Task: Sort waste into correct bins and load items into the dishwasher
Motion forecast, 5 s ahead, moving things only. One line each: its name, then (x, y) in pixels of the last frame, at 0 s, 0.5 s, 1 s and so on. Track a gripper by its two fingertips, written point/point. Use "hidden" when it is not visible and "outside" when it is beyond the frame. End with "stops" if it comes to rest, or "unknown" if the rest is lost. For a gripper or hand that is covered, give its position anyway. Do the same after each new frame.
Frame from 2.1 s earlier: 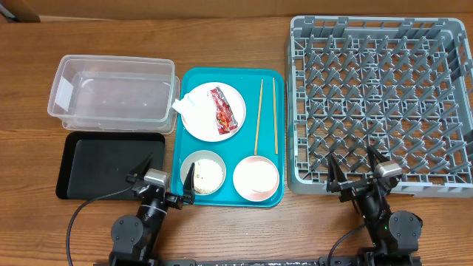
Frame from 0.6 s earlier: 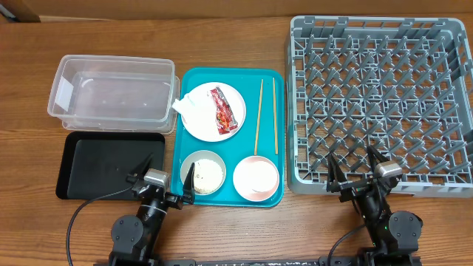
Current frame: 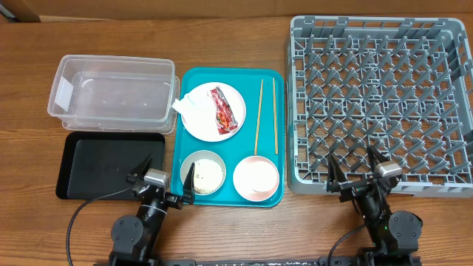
white cup: (259, 177) (259, 177) (259, 177) (259, 177) (259, 177) (255, 160) (249, 131) (250, 129) (269, 126) (313, 145) (318, 160)
robot's left gripper: (155, 154)/(193, 164) (162, 154)/(198, 166) (161, 152)/(198, 167) (171, 139)/(208, 144) (234, 160)/(258, 165) (242, 173)/(242, 173) (232, 125)/(232, 125) (242, 127)/(242, 127) (226, 135)/(243, 132) (198, 139)/(227, 136) (202, 146)/(231, 146)
robot's right gripper: (331, 155)/(368, 146) (324, 159)/(356, 147) (338, 155)/(370, 143) (335, 121)/(368, 124) (325, 124)/(356, 129) (325, 127)/(356, 132) (301, 134)/(325, 124) (255, 141)/(266, 121) (273, 137)/(287, 127) (326, 156)/(349, 164) (307, 147)/(341, 157)

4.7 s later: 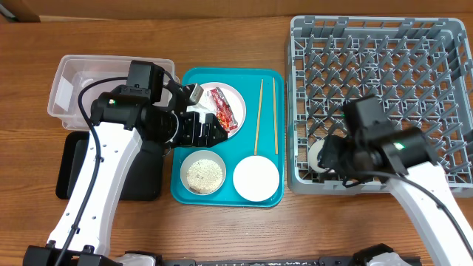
crumpled white napkin: (194, 109) hidden hidden hidden hidden hidden (107, 105) stops
red wrapper: (223, 110) (223, 110) (223, 110) (223, 110) (223, 110) (223, 110) (223, 110) hidden hidden hidden (143, 114)
robot's left gripper: (197, 140)/(226, 137) (198, 151)/(231, 151) (188, 124)/(223, 120) (206, 126)/(207, 125) (194, 100)/(194, 99) (133, 94)/(154, 84) (209, 106)/(234, 105) (210, 120)/(210, 120) (122, 98)/(152, 84) (174, 127)/(202, 125) (211, 160)/(228, 158)
robot's right gripper: (320, 158)/(343, 165) (306, 123)/(341, 134) (310, 120)/(346, 128) (308, 131)/(344, 138) stops

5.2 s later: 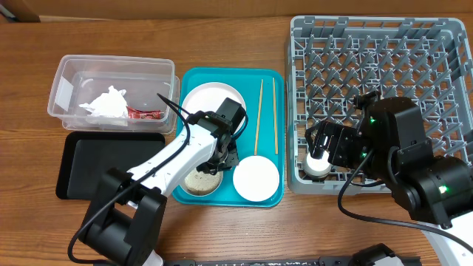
grey bowl: (200, 174) (187, 169) (160, 146) (144, 143) (140, 136) (142, 139) (187, 151) (198, 170) (202, 169) stops
portion of rice: (202, 178) (187, 173) (156, 154) (135, 164) (134, 164) (136, 166) (135, 165) (132, 162) stops
robot's left gripper: (217, 167)/(221, 166) (213, 169)/(214, 169) (167, 137)/(167, 137) (137, 134)/(137, 134) (129, 128)/(129, 128) (135, 132)/(135, 132) (199, 150)/(199, 150) (212, 170)/(228, 169) (190, 134)/(219, 131) (180, 135)/(205, 134) (119, 151)/(172, 149)
robot's right gripper: (307, 134)/(345, 141) (307, 136)/(345, 143) (307, 136)/(345, 143) (307, 136)/(345, 143) (307, 137)/(346, 144) (308, 137)/(346, 144) (307, 136)/(346, 144) (307, 136)/(346, 144) (303, 133)/(341, 140) (305, 131)/(342, 137) (329, 125)/(370, 130)

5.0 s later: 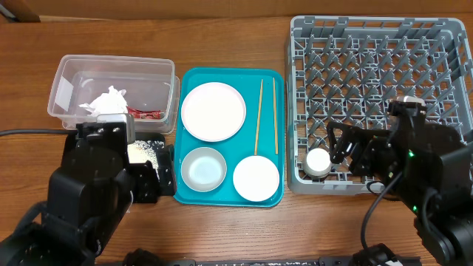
wooden chopstick: (259, 117) (259, 117) (259, 117) (259, 117) (259, 117) (259, 117) (259, 117) (258, 117) (267, 96) (287, 50) hidden
robot's left gripper: (119, 151)/(172, 149) (108, 149)/(161, 145) (139, 133)/(185, 145) (164, 153)/(202, 167) (168, 155)/(204, 170) stops
robot's right gripper: (329, 125)/(370, 130) (324, 125)/(365, 130) (315, 121)/(355, 128) (305, 121)/(344, 127) (302, 122)/(341, 128) (273, 108)/(306, 111) (244, 129)/(266, 127) (251, 135)/(263, 134) (257, 128)/(257, 128) (299, 95)/(299, 95) (286, 116)/(310, 114)

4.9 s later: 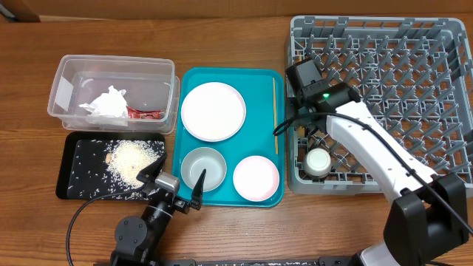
wooden chopstick: (275, 116) (275, 116) (270, 117) (265, 118) (264, 118) (282, 112) (300, 106) (304, 110) (304, 110) hidden (304, 110)
pink bowl: (256, 178) (256, 178) (256, 178) (256, 178) (256, 178) (256, 178) (256, 178) (256, 178) (249, 180) (269, 106) (400, 69)
robot's right gripper: (296, 113)/(307, 113) (248, 125)/(266, 120) (265, 126)/(279, 122) (259, 133)/(264, 132) (262, 121)/(262, 121) (304, 92)/(304, 92) (272, 116)/(292, 112) (248, 165)/(263, 153) (267, 166)/(267, 166) (306, 97)/(306, 97) (417, 89)/(417, 89)

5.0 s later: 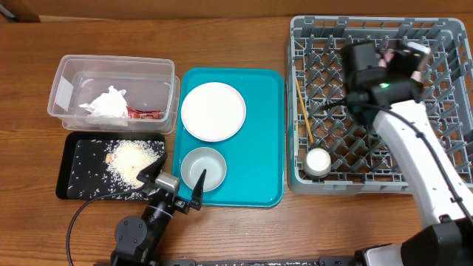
grey bowl: (203, 169) (203, 169) (203, 169) (203, 169) (203, 169) (203, 169) (239, 156) (327, 125) (416, 93) (423, 94) (409, 103)
pink bowl: (400, 69) (392, 81) (382, 93) (376, 99) hidden hidden (348, 115) stops
robot's right gripper: (417, 89)/(417, 89) (408, 101)/(408, 101) (391, 102)/(391, 102) (365, 123)/(385, 126) (257, 111)/(278, 110) (226, 147)/(242, 145) (229, 180)/(229, 180) (315, 96)/(315, 96) (433, 105)/(434, 105) (434, 118)/(434, 118) (410, 120)/(411, 120)

